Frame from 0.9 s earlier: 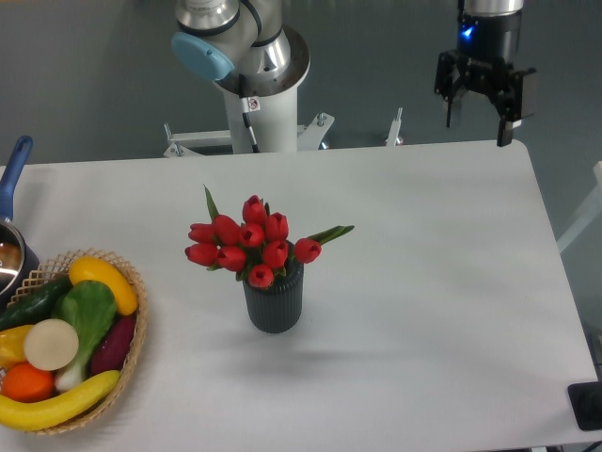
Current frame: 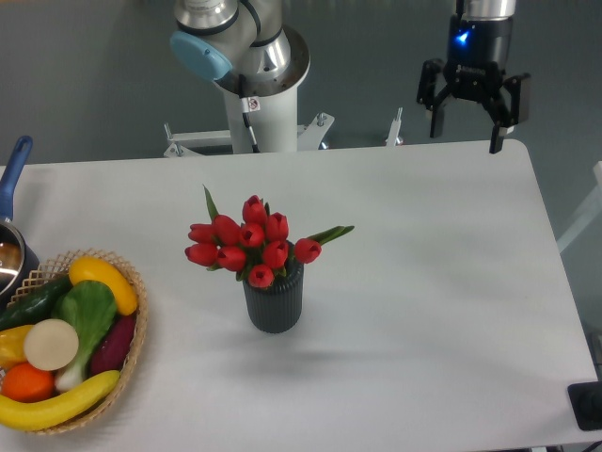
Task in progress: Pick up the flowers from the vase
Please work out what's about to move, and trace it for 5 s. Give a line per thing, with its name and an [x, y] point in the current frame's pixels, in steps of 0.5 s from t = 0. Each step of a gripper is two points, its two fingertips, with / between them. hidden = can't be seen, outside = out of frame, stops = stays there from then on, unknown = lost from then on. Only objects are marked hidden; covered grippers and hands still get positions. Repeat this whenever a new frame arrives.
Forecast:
red tulip bouquet: [255, 244] [255, 244] [255, 244] [255, 244] [255, 244] [255, 244] [255, 244] [255, 244] [254, 244] [248, 239] [250, 231]
gripper: [489, 153]/[435, 138] [469, 179]/[405, 169] [419, 201]/[358, 181] [398, 225]/[343, 201] [348, 253]/[300, 220] [327, 257]/[282, 222] [302, 258]/[260, 222] [288, 267]/[249, 230] [276, 276]/[240, 237] [264, 276]/[239, 248] [265, 274]/[244, 252]

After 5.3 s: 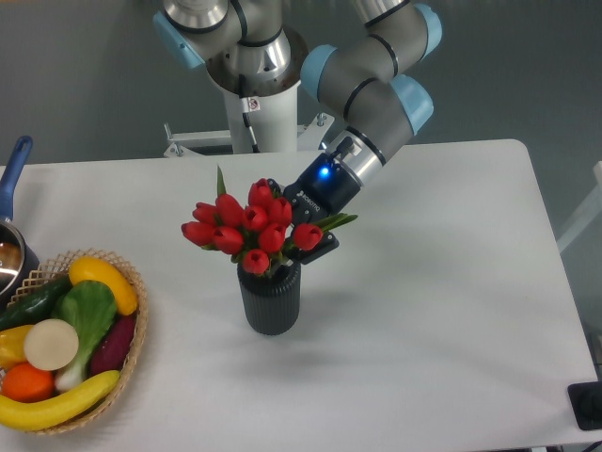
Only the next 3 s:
red tulip bouquet: [255, 227] [265, 218] [274, 210] [284, 198] [311, 179] [375, 163] [430, 164]
gripper: [266, 270]/[244, 248] [279, 266]/[253, 242] [278, 253]/[250, 228] [284, 245]/[253, 219] [302, 229]/[269, 201] [369, 215]/[330, 189] [454, 221]/[412, 199]

